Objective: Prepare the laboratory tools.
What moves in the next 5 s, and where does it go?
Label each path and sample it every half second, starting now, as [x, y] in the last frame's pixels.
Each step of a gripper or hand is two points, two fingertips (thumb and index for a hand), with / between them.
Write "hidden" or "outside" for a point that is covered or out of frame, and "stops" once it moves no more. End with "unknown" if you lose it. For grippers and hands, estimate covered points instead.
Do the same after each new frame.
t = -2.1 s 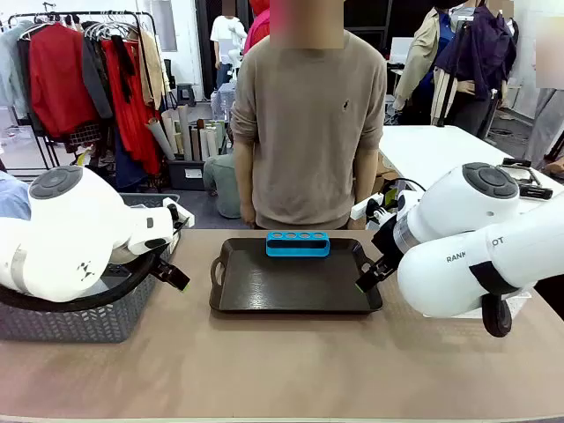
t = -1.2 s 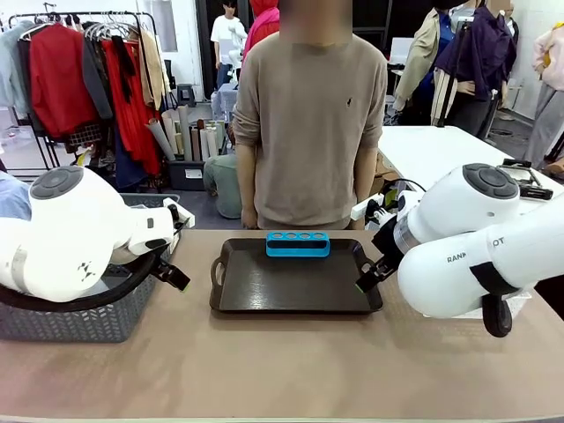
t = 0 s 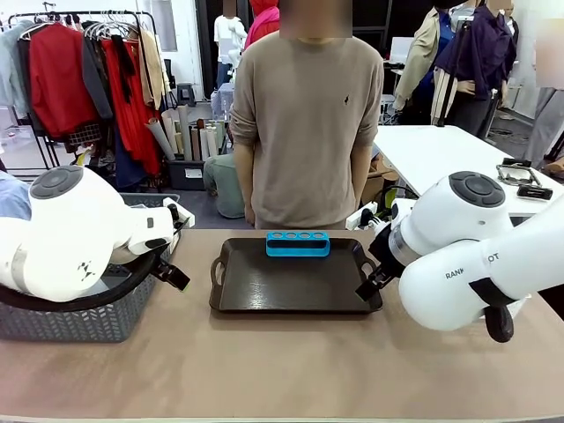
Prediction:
hand on the left: [255, 224]/[252, 229] outside outside outside outside [254, 223]/[251, 229] [253, 232]/[247, 240] stops
hand on the right: [349, 219]/[352, 226] outside outside outside outside [350, 219]/[352, 226] [349, 230]/[354, 237] stops
robot's left gripper: [184, 289]/[156, 271] [184, 289]/[156, 271] [184, 289]/[156, 271] [188, 287]/[160, 269] [177, 243]/[153, 229] [158, 216]/[138, 207] [162, 219]/[142, 208] [134, 183]/[119, 173] [108, 130]/[95, 121] [103, 123]/[92, 113] [104, 117]/[92, 108]
robot's right gripper: [379, 269]/[352, 291] [380, 269]/[353, 291] [380, 269]/[353, 291] [360, 264]/[332, 282] [364, 227]/[336, 239] [376, 197]/[349, 207] [373, 201]/[346, 212] [394, 150]/[371, 155] [431, 104]/[414, 106] [482, 77]/[476, 71] [507, 76]/[504, 77]

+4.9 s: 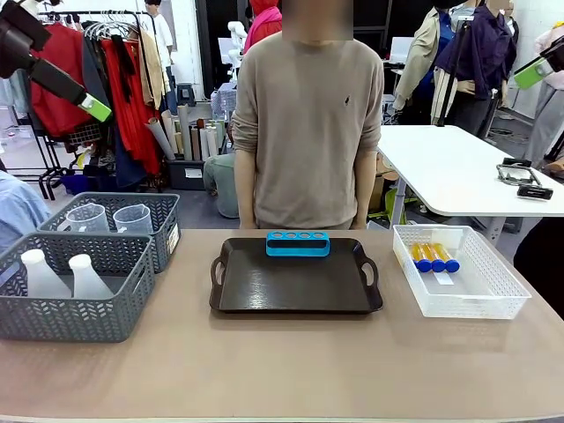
yellow test tube with blue cap: [445, 257] [445, 257] [445, 257] [445, 257] [446, 257] [423, 231] [382, 186] [343, 137] [309, 66] [298, 16] [303, 0]
hand on the right: [351, 231]/[355, 239] [358, 226]/[363, 234] [365, 221]/[371, 229] [410, 207]/[421, 214] [436, 245]/[451, 253] [424, 230]/[434, 235] [387, 181]/[386, 179] [350, 126]/[340, 118] [315, 54]/[307, 36] outside outside
robot's left gripper: [103, 116]/[92, 107] [105, 117]/[92, 108] [104, 117]/[92, 108] [104, 117]/[92, 108] [104, 118]/[92, 108] [83, 145]/[61, 126] [64, 188]/[36, 169] [64, 186]/[35, 167] [72, 214]/[38, 203] [82, 223]/[48, 217] [90, 229]/[57, 223]

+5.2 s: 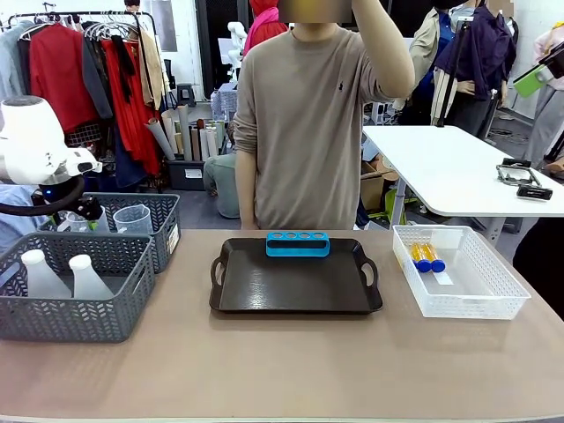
clear plastic measuring cup: [87, 227] [87, 227] [87, 226] [85, 215] [85, 188] [106, 144] [117, 131] [124, 124] [197, 154] [222, 172] [232, 182]
yellow test tube with blue cap: [305, 0] [305, 0] [306, 1] [309, 25] [310, 63] [313, 109] [316, 150] [320, 189] [320, 218] [320, 228] [319, 234]
hand on the right: outside outside outside outside [314, 47]/[314, 28] [317, 92]/[314, 78] [322, 135]/[317, 125] [326, 179]/[320, 171] [326, 207]/[318, 201] [330, 213]/[317, 206] [344, 211]/[329, 203]
robot's left gripper: [92, 229]/[59, 224] [87, 234]/[58, 230] [81, 236]/[69, 234] [77, 230]/[72, 230] [73, 196]/[68, 195] [84, 146]/[79, 144] [99, 122]/[96, 120] [99, 125]/[96, 124] [169, 152]/[167, 149] [205, 178]/[203, 175] [206, 180]/[204, 177]

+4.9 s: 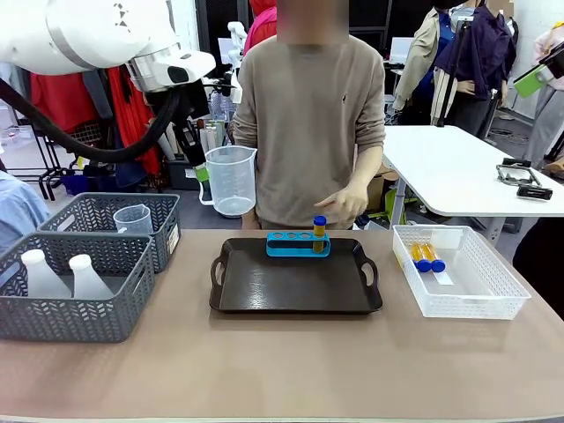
clear plastic measuring cup: [231, 181] [248, 192] [284, 216] [317, 242] [328, 257] [332, 266] stops
yellow test tube with blue cap: [433, 257] [433, 257] [433, 257] [433, 257] [435, 252] [438, 243] [424, 208] [357, 129] [333, 66] [309, 3] [307, 1]
hand on the right: [333, 214]/[316, 205] [364, 210]/[362, 208] [365, 214]/[374, 219] [397, 219]/[411, 223] [428, 235]/[445, 238] [436, 244]/[450, 248] [420, 199]/[434, 204] [365, 120]/[362, 107] [343, 62]/[336, 53] [321, 4]/[310, 0] outside
robot's left gripper: [204, 179]/[203, 176] [210, 184]/[209, 181] [263, 212]/[262, 209] [297, 238]/[296, 235] [309, 256]/[309, 252] [312, 260]/[312, 257] [310, 261]/[311, 250] [301, 238]/[302, 220] [295, 214]/[295, 195] [296, 220]/[295, 202] [296, 219]/[295, 201]

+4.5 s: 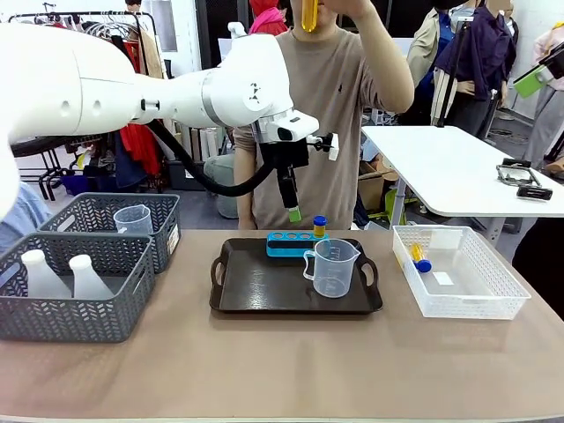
yellow test tube with blue cap: [309, 3] [307, 1] [306, 0] [306, 1] [305, 15] [303, 78] [304, 137] [304, 196] [305, 232] stops
hand on the left: [255, 234]/[249, 242] [254, 234]/[249, 242] [254, 234]/[248, 242] [254, 234]/[248, 242] [254, 234]/[249, 242] [256, 234]/[250, 242] [257, 233]/[252, 242] [258, 232]/[253, 241] [261, 232]/[255, 240] [264, 231]/[259, 240] [268, 232]/[263, 240]
hand on the right: [321, 4]/[310, 0] outside outside outside outside [308, 63]/[306, 46] [309, 123]/[305, 110] [310, 183]/[304, 175] [324, 214]/[314, 208] [356, 202]/[342, 196] [358, 204]/[345, 199]
robot's left gripper: [296, 220]/[295, 202] [296, 219]/[295, 201] [293, 215]/[291, 197] [224, 150]/[213, 130] [153, 155]/[125, 138] [149, 158]/[118, 143] [141, 165]/[108, 151] [94, 198]/[50, 190] [63, 228]/[8, 228] [70, 231]/[16, 229] [87, 264]/[38, 264]

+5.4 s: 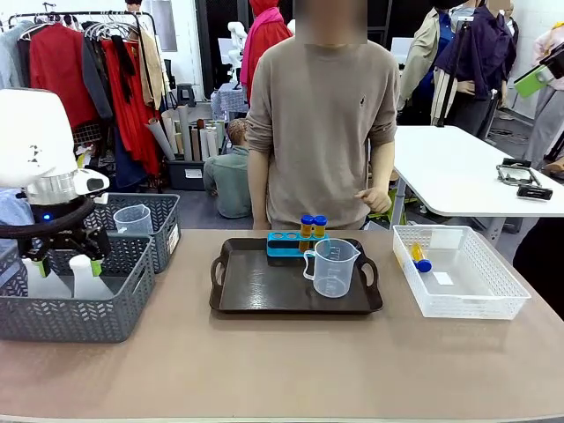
white conical flask: [92, 285] [92, 285] [92, 285] [91, 281] [86, 253] [85, 190] [91, 155] [95, 139] [112, 107] [137, 106] [175, 128]
yellow test tube with blue cap: [420, 257] [420, 257] [420, 257] [421, 255] [415, 232] [361, 153] [310, 62] [295, 0] hidden hidden [280, 55]
hand on the left: [269, 232]/[264, 241] [264, 230]/[259, 239] [258, 229]/[253, 238] stops
hand on the right: [368, 203]/[355, 197] [412, 230]/[430, 234] [417, 256]/[434, 259] [418, 256]/[431, 263] [411, 233]/[424, 236] [362, 144]/[368, 137] [318, 56]/[314, 43] [306, 5]/[297, 0] outside outside [287, 37]/[284, 18]
robot's left gripper: [94, 275]/[47, 275] [101, 263]/[58, 264] [97, 265]/[70, 265] [93, 266]/[74, 266] [85, 231]/[65, 231] [87, 162]/[67, 159] [93, 116]/[72, 112] [94, 117]/[74, 113] [111, 78]/[92, 74] [136, 76]/[118, 72] [180, 102]/[165, 99]

